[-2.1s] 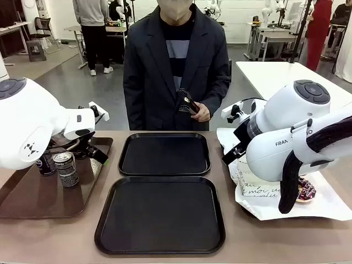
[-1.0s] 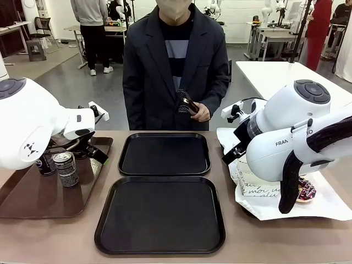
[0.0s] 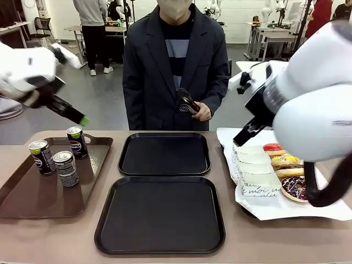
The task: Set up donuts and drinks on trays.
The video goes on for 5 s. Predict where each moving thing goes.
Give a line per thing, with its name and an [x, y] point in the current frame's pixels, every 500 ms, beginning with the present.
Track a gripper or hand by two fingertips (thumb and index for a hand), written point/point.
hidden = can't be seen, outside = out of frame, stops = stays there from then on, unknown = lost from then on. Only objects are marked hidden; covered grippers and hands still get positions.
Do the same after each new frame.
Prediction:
red glazed donut: [276, 150] [276, 150] [276, 150] [276, 150] [276, 150] [276, 150] [276, 150] [275, 150] [275, 146] [273, 129] [272, 112]
metal tongs: [189, 102] [189, 102] [189, 103] [189, 104] [193, 105] [203, 106] [248, 112] [288, 130] [284, 131] [279, 122] [273, 113]
hand on the right: [195, 102]/[192, 116] [195, 102]/[192, 116] [195, 102]/[192, 116] [194, 103]/[192, 117] [198, 104]/[198, 117] [208, 104]/[210, 117] [249, 106]/[256, 116] [285, 122]/[297, 126] [283, 123]/[294, 127] [277, 118]/[286, 122] [271, 112]/[278, 117]
robot's left gripper: [83, 125]/[63, 112] [42, 152]/[25, 141] [45, 146]/[26, 142] [24, 110]/[11, 134] outside outside outside outside outside [33, 122]/outside [61, 144]/[28, 145]
robot's right gripper: [259, 128]/[239, 145] [295, 163]/[275, 181] [294, 164]/[272, 175] [339, 171]/[326, 151] outside outside stops

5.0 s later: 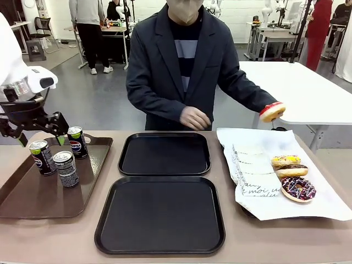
black and silver soda can: [67, 169] [67, 169] [67, 169] [67, 169] [67, 169] [67, 169] [65, 170] [57, 158] [45, 134] [46, 137] [58, 141]
red glazed donut: [272, 112] [265, 107] [237, 101] [199, 105] [172, 120] [174, 155] [188, 208] [190, 222] stops
white paper donut box: [249, 152] [248, 152] [212, 135] [182, 124] [172, 130] [176, 167] [190, 218] [193, 229] stops
metal tongs: [273, 113] [266, 109] [245, 104] [216, 105] [200, 107] [215, 98] [214, 100] [210, 100] [201, 100] [194, 100] [199, 103]
hand on the left: [207, 119]/[210, 124] [231, 138]/[233, 146] [199, 125]/[200, 131] [169, 114]/[170, 122] [160, 119]/[161, 127] [160, 152]/[161, 165] [173, 199]/[169, 220] [164, 177]/[157, 197] [141, 111]/[138, 116] outside outside
hand on the right: [271, 112]/[278, 117] [264, 110]/[267, 116] [247, 103]/[250, 112] [225, 100]/[226, 110] [212, 101]/[209, 112] [218, 100]/[213, 113] [213, 101]/[209, 112] [210, 102]/[205, 112] [203, 103]/[197, 115] [197, 103]/[191, 116] [203, 104]/[199, 117]
robot's left gripper: [61, 144]/[28, 145] [65, 145]/[33, 147] [70, 150]/[38, 151] [78, 162]/[49, 161] [76, 165]/[47, 165] [77, 163]/[54, 164] [71, 168]/[59, 169] [70, 160]/[52, 161] [54, 130]/[33, 131] [56, 133]/[35, 134] [68, 136]/[47, 136]

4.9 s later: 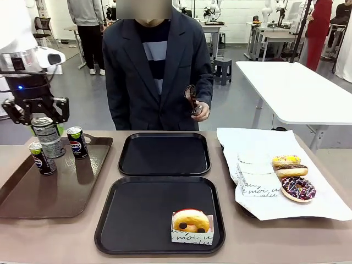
black and silver soda can: [48, 138] [96, 154] [124, 165] [139, 173] [150, 182] [149, 184] stops
yellow glazed donut: [286, 162] [286, 162] [286, 162] [286, 162] [284, 160] [283, 132] [269, 117] [259, 111] [251, 109] [216, 101] [171, 109]
white paper donut box: [254, 162] [254, 162] [254, 162] [254, 162] [254, 162] [254, 162] [254, 162] [254, 162] [235, 146] [171, 131] [164, 127]
metal tongs: [194, 101] [220, 111] [249, 123] [278, 136] [294, 142] [285, 127] [269, 117] [259, 113] [252, 112] [227, 106] [195, 109]
hand on the left: outside outside outside outside outside outside [188, 118]/[190, 123] [230, 142]/[233, 149] [224, 134]/[228, 145] [161, 119]/[159, 129] [155, 116]/[155, 124]
hand on the right: [197, 103]/[192, 117] [223, 108]/[228, 120] [250, 117]/[260, 127] [277, 129]/[288, 136] [291, 135]/[303, 139] [279, 120]/[290, 126] [265, 115]/[272, 120] [255, 114]/[258, 120] [247, 114]/[250, 121] [233, 104]/[231, 115] [204, 107]/[203, 114]
robot's left gripper: [60, 134]/[39, 135] [110, 152]/[91, 148] [144, 172]/[127, 164] [148, 174]/[132, 166] [159, 183]/[144, 177] [160, 186]/[141, 179] [162, 180]/[137, 171] [158, 158]/[130, 148] [159, 158]/[130, 147] [146, 146]/[117, 138] [90, 131]/[60, 128]

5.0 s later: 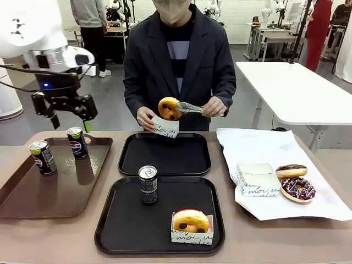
black and green Pepsi can: [43, 158] [43, 158] [43, 158] [43, 158] [43, 158] [43, 158] [43, 158] [45, 159] [48, 161] [49, 150] [48, 154]
yellow glazed donut: [171, 109] [178, 126] [185, 142] [190, 156] stops
white paper donut box: [164, 127] [173, 139] [182, 151] [189, 161] stops
metal tongs: [195, 109] [204, 105] [214, 101] [221, 98] [216, 99] [201, 100] [197, 100] [206, 106] [261, 121] [305, 149] [301, 150]
hand on the left: [155, 116]/[155, 124] [163, 128]/[163, 136] [170, 140]/[171, 149] [173, 143]/[175, 151] [159, 112]/[157, 117] outside outside outside outside outside [156, 119]/[155, 126]
hand on the right: [204, 107]/[203, 114] [211, 105]/[209, 114] [219, 103]/[214, 113] [223, 102]/[217, 113] [218, 103]/[212, 115] [206, 106]/[199, 117] [202, 106]/[196, 117] [208, 106]/[209, 120] [257, 114]/[272, 123] [299, 139]/[317, 148] [297, 143]/[311, 149]
robot's left gripper: [90, 131]/[60, 128] [81, 134]/[52, 134] [77, 133]/[49, 133] [50, 136]/[22, 138] [55, 146]/[29, 147] [58, 154]/[32, 155] [56, 155]/[34, 156] [51, 158]/[41, 158] [57, 159]/[41, 160] [61, 150]/[41, 149] [58, 154]/[38, 153]

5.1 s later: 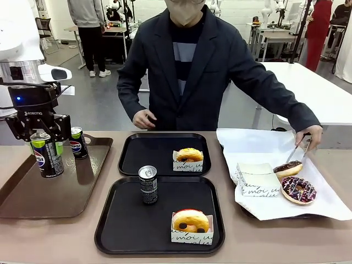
black and green Pepsi can: [47, 155] [69, 143] [78, 146] [86, 148] [94, 151] [74, 163] [54, 175] [57, 171] [73, 154] [86, 149] [90, 146]
chocolate glazed donut: [288, 169] [283, 132] [262, 121] [241, 110] [221, 100] [198, 109] [176, 119] [181, 128] [187, 138] stops
white paper donut box: [256, 172] [256, 172] [228, 158] [200, 143] [172, 129] [171, 128] [171, 127] [180, 133] [186, 142] stops
metal tongs: [300, 151] [282, 127] [266, 119] [249, 111] [233, 103] [215, 106] [198, 109] [208, 100] [219, 100] [216, 104] [210, 104]
hand on the left: [156, 119]/[155, 126] [195, 123]/[199, 130] [184, 122]/[186, 129] [173, 120]/[173, 128] [162, 118]/[159, 127] [161, 117]/[159, 125] [160, 116]/[159, 123] [164, 120]/[164, 126] [159, 118]/[158, 123] outside outside
hand on the right: [296, 144]/[310, 150] [280, 120]/[290, 125] [267, 114]/[274, 121] [254, 107]/[257, 116] [240, 100]/[241, 111] [224, 103]/[224, 113] [208, 106]/[207, 114] [215, 102]/[213, 114] [221, 104]/[217, 115] [216, 105]/[212, 119] [210, 104]/[207, 117]
robot's left gripper: [59, 154]/[39, 153] [80, 143]/[62, 141] [115, 133]/[100, 131] [137, 136]/[123, 134] [106, 152]/[92, 148] [58, 179]/[44, 172] [59, 180]/[45, 173] [59, 180]/[45, 173] [75, 161]/[61, 155] [94, 151]/[81, 147] [95, 151]/[82, 147]

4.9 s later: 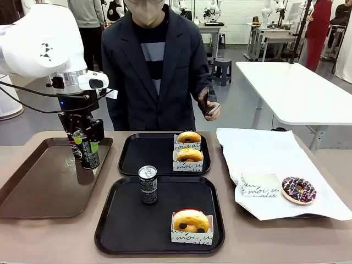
black and green Pepsi can: [86, 149] [102, 134] [122, 129] [134, 135] [139, 145] [137, 149] [135, 152] stops
dark donut with white drizzle: [299, 190] [299, 190] [299, 190] [299, 191] [299, 190] [293, 169] [274, 113] [265, 107] [256, 102] [251, 101] [247, 99]
white paper donut box: [260, 185] [260, 185] [260, 185] [260, 185] [260, 185] [260, 185] [260, 185] [260, 185] [258, 181] [250, 158] [242, 136]
metal tongs: [208, 103] [215, 107] [258, 130] [286, 151] [295, 165] [287, 152] [264, 113] [255, 110] [247, 106] [244, 105] [241, 104]
hand on the left: outside outside outside outside outside outside outside outside [191, 107]/[194, 114] [207, 114]/[211, 122] [224, 121]/[229, 130]
hand on the right: [208, 104]/[206, 117] [214, 105]/[210, 118] [247, 120]/[254, 126] [270, 136]/[282, 141] [279, 148]/[289, 154] [271, 140]/[281, 146] [249, 109]/[256, 118] [241, 106]/[244, 116] [234, 104]/[233, 114] [233, 104]/[231, 114] [231, 103]/[229, 114]
robot's left gripper: [95, 151]/[82, 147] [109, 137]/[97, 133] [129, 128]/[118, 124] [142, 137]/[132, 134] [145, 147]/[135, 144] [143, 152]/[133, 147] [143, 151]/[130, 143] [132, 141]/[116, 131] [118, 143]/[97, 133] [104, 152]/[81, 142] [107, 151]/[85, 142]

